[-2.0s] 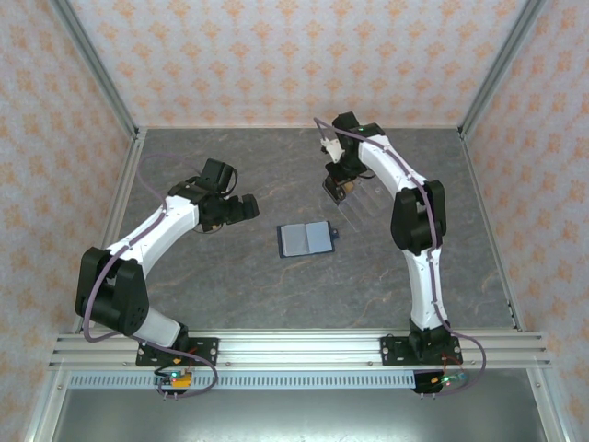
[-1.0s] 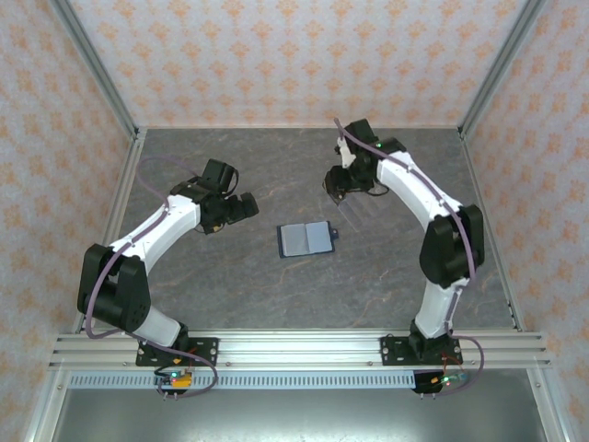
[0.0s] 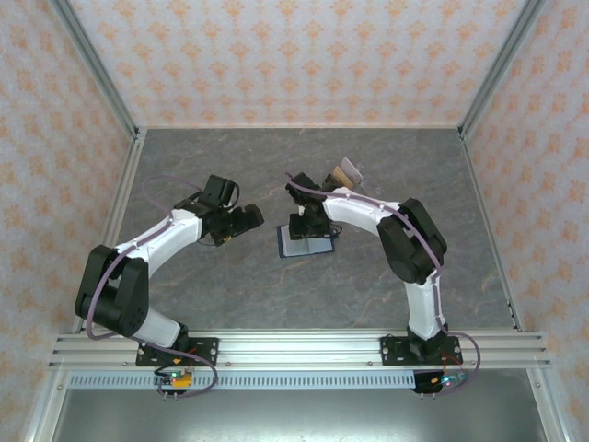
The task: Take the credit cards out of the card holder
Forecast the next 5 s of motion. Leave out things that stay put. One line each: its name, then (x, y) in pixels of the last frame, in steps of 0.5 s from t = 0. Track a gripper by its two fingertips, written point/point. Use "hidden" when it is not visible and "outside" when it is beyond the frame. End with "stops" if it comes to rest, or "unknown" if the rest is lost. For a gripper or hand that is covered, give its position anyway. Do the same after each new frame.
robot's left gripper: (233, 235)/(258, 222) (256, 236)/(275, 227) (277, 235)/(285, 231) (287, 237)/(293, 234) (288, 241)/(294, 238) (291, 241)/(297, 239) (295, 241)/(300, 238) (301, 241)/(307, 237) (316, 237)/(325, 232) (300, 234)/(310, 229) (279, 239)/(291, 232)
robot's right gripper: (297, 237)/(308, 236) (299, 237)/(307, 236) (302, 236)/(308, 236) (303, 236)/(307, 236) (303, 235)/(307, 236) (302, 234)/(311, 235) (308, 227)/(318, 229) (319, 220)/(329, 223) (333, 213)/(344, 217) (322, 212)/(334, 216) (309, 229)/(318, 231)

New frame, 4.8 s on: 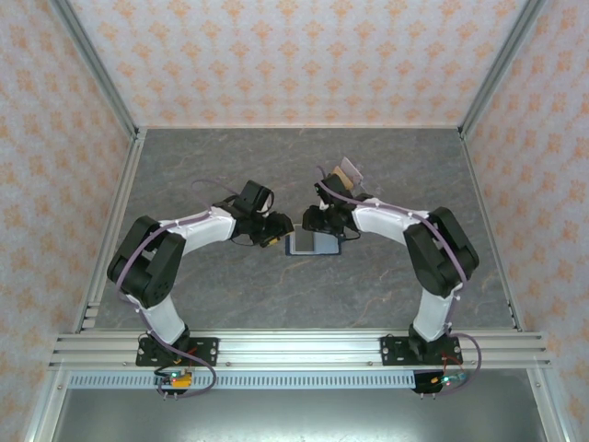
robot's left gripper: (279, 238)/(291, 231) (281, 239)/(292, 233) (291, 241)/(299, 237) (292, 242)/(300, 238) (293, 241)/(299, 237) (293, 240)/(299, 237) (295, 242)/(301, 239) (296, 242)/(302, 239) (298, 240)/(303, 237) (300, 235)/(301, 235) (285, 237)/(285, 236)

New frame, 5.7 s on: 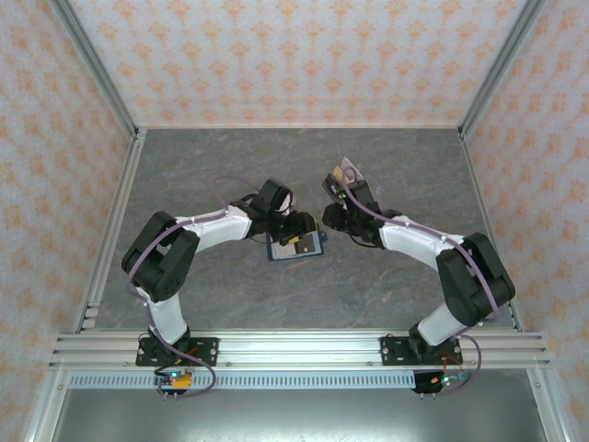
black credit card: (305, 240) (305, 240) (305, 240) (305, 240) (306, 240) (305, 239) (304, 239) (301, 238) (290, 237) (284, 223) (286, 209)
robot's left gripper: (301, 237)/(314, 230) (285, 238)/(291, 234) (290, 237)/(296, 233) (291, 240)/(297, 236) (292, 239)/(297, 236) (294, 239)/(298, 236) (294, 237)/(296, 236) (293, 237)/(294, 236) (284, 235)/(285, 235) (274, 220)/(274, 220) (285, 198)/(285, 198)
robot's right gripper: (327, 215)/(337, 218) (307, 221)/(313, 221) (307, 230)/(312, 231) (307, 231)/(313, 231) (307, 230)/(312, 231) (306, 230)/(311, 231) (307, 230)/(311, 231) (307, 229)/(311, 230) (306, 229)/(312, 230) (300, 212)/(319, 216) (290, 197)/(305, 206)

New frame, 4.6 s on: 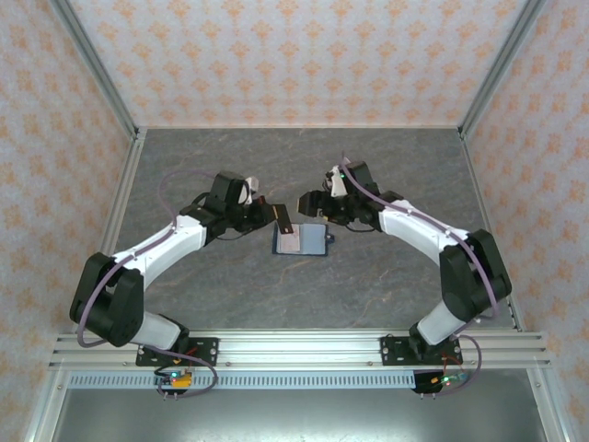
black credit card: (283, 219) (287, 207) (291, 194) (315, 187) (334, 185) (335, 189) (335, 190) (335, 190) (335, 190) hidden hidden
robot's left gripper: (276, 216)/(276, 216) (284, 196)/(284, 195) (279, 195)/(281, 192) (240, 213)/(265, 197) (217, 221)/(243, 204) (221, 226)/(247, 209) (223, 228)/(248, 211) (225, 229)/(250, 212) (226, 230)/(251, 213) (237, 234)/(264, 220) (258, 236)/(278, 226)
robot's right gripper: (299, 209)/(320, 214) (289, 195)/(302, 204) (293, 195)/(293, 195) (321, 177)/(321, 177) (339, 178)/(339, 178) (335, 182)/(335, 182) (338, 186)/(338, 186) (335, 187)/(341, 184) (333, 177)/(348, 175) (305, 216)/(315, 218) (298, 232)/(304, 235)

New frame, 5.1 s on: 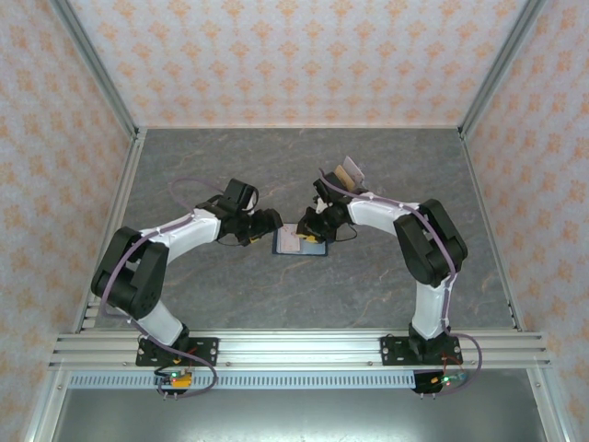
robot's left gripper: (261, 236)/(279, 226) (274, 236)/(282, 232) (278, 238)/(281, 237) (279, 238)/(281, 237) (276, 239)/(278, 238) (276, 241)/(278, 240) (285, 234)/(286, 233) (283, 239)/(285, 238) (283, 238)/(284, 237) stops

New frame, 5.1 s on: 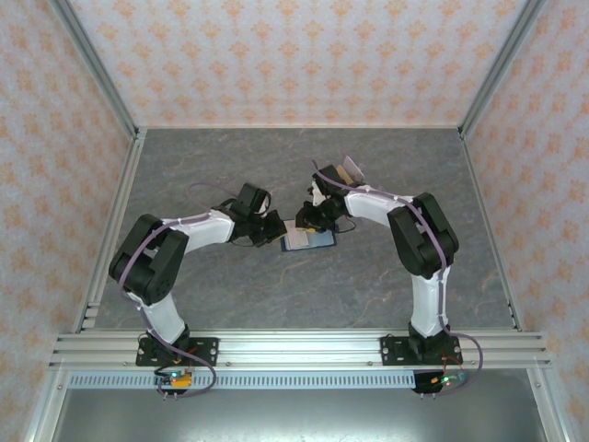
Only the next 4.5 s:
robot's right gripper: (298, 227)/(304, 229) (305, 234)/(310, 236) (307, 238)/(311, 239) (305, 239)/(309, 240) (306, 238)/(309, 240) (308, 239)/(308, 239) (314, 238)/(314, 238) (309, 237)/(313, 239) (307, 241)/(311, 243) (308, 242)/(309, 242)

